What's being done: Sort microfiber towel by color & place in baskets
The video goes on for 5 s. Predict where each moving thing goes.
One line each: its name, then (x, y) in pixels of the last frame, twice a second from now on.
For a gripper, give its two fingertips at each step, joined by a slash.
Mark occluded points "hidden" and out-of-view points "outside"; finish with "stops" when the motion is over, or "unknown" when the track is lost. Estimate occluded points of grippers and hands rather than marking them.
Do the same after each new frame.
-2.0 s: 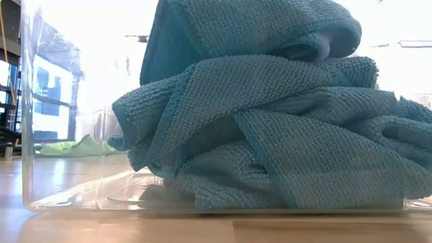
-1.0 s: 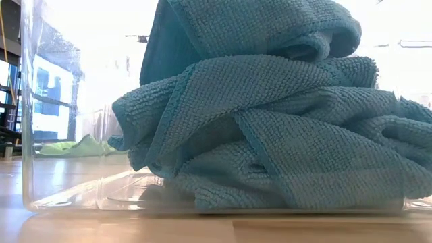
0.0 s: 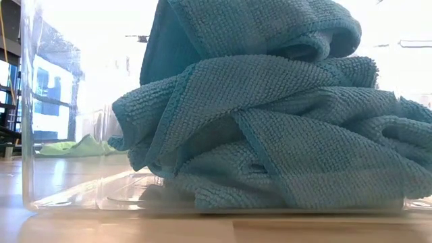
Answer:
clear plastic bin: (229, 98) (229, 98) (229, 98) (229, 98) (229, 98) (246, 98) (249, 98) (268, 97) (273, 97) stops
pile of blue towels: (267, 115) (267, 115) (266, 116) (261, 118) (257, 119) (275, 138) (274, 140) (289, 134) (292, 133) stops
blue microfiber towel: hidden hidden hidden hidden (172, 24) (205, 70) (200, 78) (215, 63) (219, 59) stops
right gripper: outside outside outside outside (196, 37)/(209, 39) (204, 86)/(218, 88) (197, 93)/(211, 95) (220, 73)/(236, 75) (221, 65)/(254, 68) outside outside

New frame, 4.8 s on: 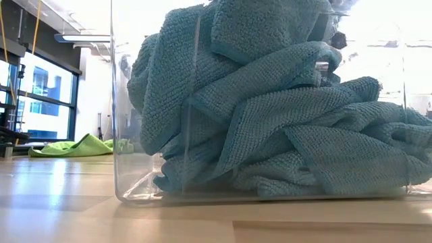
green microfiber towel: (83, 148) (83, 148) (83, 148) (83, 148) (83, 148) (82, 148) (81, 148) (78, 148) (93, 133) (135, 81) (175, 8)
left gripper: outside outside outside (84, 93)/(96, 95) (87, 124)/(102, 126) (87, 144)/(104, 146) (84, 146)/(102, 147) (84, 147)/(98, 148) (101, 122)/(107, 122) (121, 84)/(126, 83) outside

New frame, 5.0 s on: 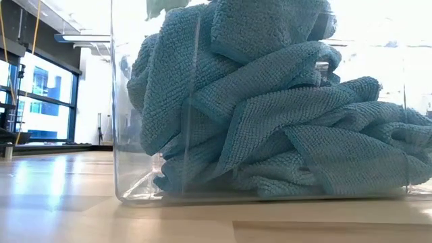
green microfiber towel: (175, 8) hidden (203, 9) (201, 12) hidden hidden hidden hidden hidden hidden hidden
left gripper: outside outside outside outside outside (204, 54)/(215, 53) (177, 60)/(209, 56) outside outside outside outside

